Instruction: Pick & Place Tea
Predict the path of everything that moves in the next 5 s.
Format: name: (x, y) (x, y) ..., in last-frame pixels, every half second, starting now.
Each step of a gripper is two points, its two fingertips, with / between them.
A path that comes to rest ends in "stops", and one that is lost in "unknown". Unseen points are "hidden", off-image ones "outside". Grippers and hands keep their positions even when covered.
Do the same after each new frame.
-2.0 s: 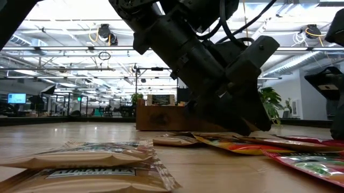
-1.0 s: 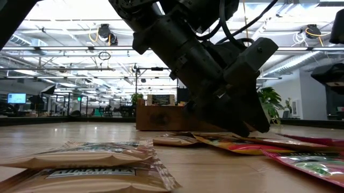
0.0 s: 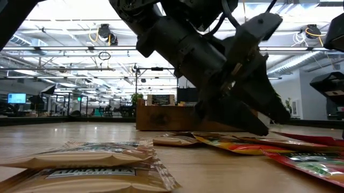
red strawberry tea packet: (311, 139) (310, 139) (309, 139) (308, 139) (307, 139) (302, 133) (305, 139) (303, 140) (290, 139) (288, 139) (286, 139)
yellow mango tea packet: (290, 144) (290, 144) (290, 144) (290, 144) (289, 144) (283, 144) (279, 143) (279, 143) (279, 143) (278, 144) (276, 144)
robot's left gripper: (268, 136)/(287, 126) (271, 132)/(290, 123) (261, 139)/(281, 131) (267, 136)/(288, 129) (274, 134)/(275, 134) (282, 123)/(282, 123) (270, 112)/(270, 111) (252, 125)/(258, 123) (237, 137)/(255, 129) (238, 138)/(256, 128) (236, 143)/(254, 133)
robot's right gripper: outside outside outside (342, 155)/(342, 155) (333, 158)/(333, 158) (317, 119)/(317, 119) outside outside (334, 172)/(334, 172) (328, 172)/(328, 172) (319, 170)/(319, 170)

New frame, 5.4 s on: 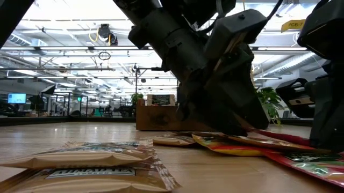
red strawberry tea packet: (285, 139) (276, 130) (267, 78) (256, 64) (251, 65) (255, 60) (257, 59) (262, 44) (269, 25) (278, 15) (279, 13)
yellow mango tea packet: (275, 144) (263, 142) (242, 140) (238, 139) stops
robot's left gripper: (241, 144)/(259, 135) (257, 133)/(257, 133) (248, 51)/(249, 51) (237, 50)/(238, 50) (235, 50)/(235, 50) (239, 45)/(240, 45) (241, 46)/(241, 46) (240, 48)/(244, 46) (235, 7)/outside (258, 2)/outside (273, 2)/(274, 1)
robot's right gripper: (315, 169)/(315, 169) (315, 168)/(315, 168) (328, 5)/(328, 5) outside outside/(286, 12) (276, 41)/(265, 53) (267, 44)/(256, 54) (256, 52)/(256, 52) (272, 15)/(272, 15) (285, 6)/(285, 6) (286, 6)/(286, 6)

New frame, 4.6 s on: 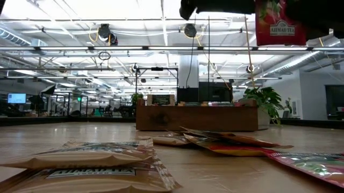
red strawberry tea packet: (280, 13) (276, 18) (259, 36) (254, 41) (250, 45) (244, 53) (238, 76) (232, 100) (233, 103) (231, 113) (230, 115)
robot's left gripper: (261, 6)/outside (270, 5)/(271, 5) (249, 30)/(250, 30) (247, 36)/(247, 36) (245, 38)/(246, 38) outside outside outside (194, 0)/outside (195, 8)/(197, 6) (188, 16)/(189, 14)
robot's right gripper: (285, 6)/(285, 6) (287, 6)/(287, 6) outside/(281, 0) (258, 15)/(247, 23) (247, 31)/(246, 31) (233, 43)/(233, 43) (220, 77)/(220, 77) (225, 92)/(225, 92) (227, 95)/(227, 96) (222, 88)/(221, 89) (222, 75)/(219, 77)

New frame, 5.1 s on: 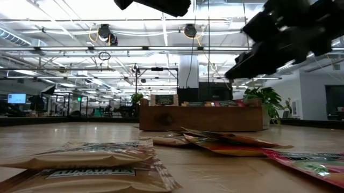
yellow mango tea packet: (238, 139) (238, 139) (236, 140) (234, 140) (237, 140) (240, 139) (236, 130) (215, 63) hidden hidden (336, 0)
robot's left gripper: (191, 21)/(192, 17) (210, 88)/(214, 88) (190, 98)/(191, 99) (191, 88)/(186, 100) (196, 123)/(189, 144) (203, 131)/(198, 146) (205, 125)/(204, 126) (181, 49)/(180, 49) outside outside outside
robot's right gripper: (230, 70)/(225, 73) (280, 70)/(276, 71) (249, 114)/(248, 114) (236, 138)/(236, 138) (240, 142)/(240, 142) (242, 139)/(242, 139) (240, 138)/(240, 138) (246, 10)/(237, 15) outside outside outside/(328, 2)

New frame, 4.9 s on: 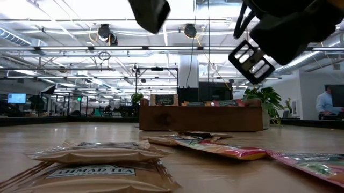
yellow mango tea packet: (341, 0) (317, 0) (317, 19) (285, 43) (250, 54) (247, 55) (239, 29) (245, 22) (248, 26) (242, 25) (237, 26)
robot's left gripper: outside outside outside outside outside outside outside outside (184, 18)/(185, 10) (192, 24)/(195, 7) (219, 22)/(226, 4)
robot's right gripper: outside/(309, 6) outside/(324, 0) (309, 19)/(308, 20) (274, 37)/(274, 37) (244, 50)/(244, 50) (245, 54)/(245, 54) (228, 26)/(228, 26) (237, 28)/(237, 28) (241, 27)/(241, 27) (227, 27)/(227, 27) (227, 25)/(227, 25)

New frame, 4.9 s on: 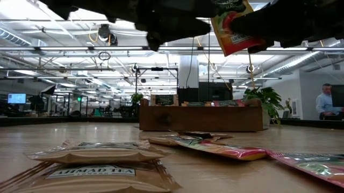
yellow mango tea packet: (238, 24) (233, 34) (228, 44) (223, 55) (220, 54) (219, 54) (222, 53) (226, 57) (230, 60) (232, 64) (226, 58)
robot's left gripper: (215, 28)/(222, 11) (222, 26)/(226, 17) (222, 28)/(222, 28) (209, 46)/(209, 46) (202, 49)/(202, 49) (208, 48)/(208, 48) (210, 46)/(210, 46) (217, 52)/(217, 52) (216, 55)/(217, 54) (193, 76)/(193, 71) (170, 79)/(170, 79)
robot's right gripper: (227, 24)/(227, 24) (226, 28)/(226, 28) (231, 49)/(229, 50) (255, 83)/(242, 88) (245, 22)/(233, 36) (233, 20)/(223, 35) (227, 32)/(220, 42) (224, 37)/(224, 38) (225, 36)/(225, 36) (226, 39)/(226, 39) (224, 42)/(224, 42)

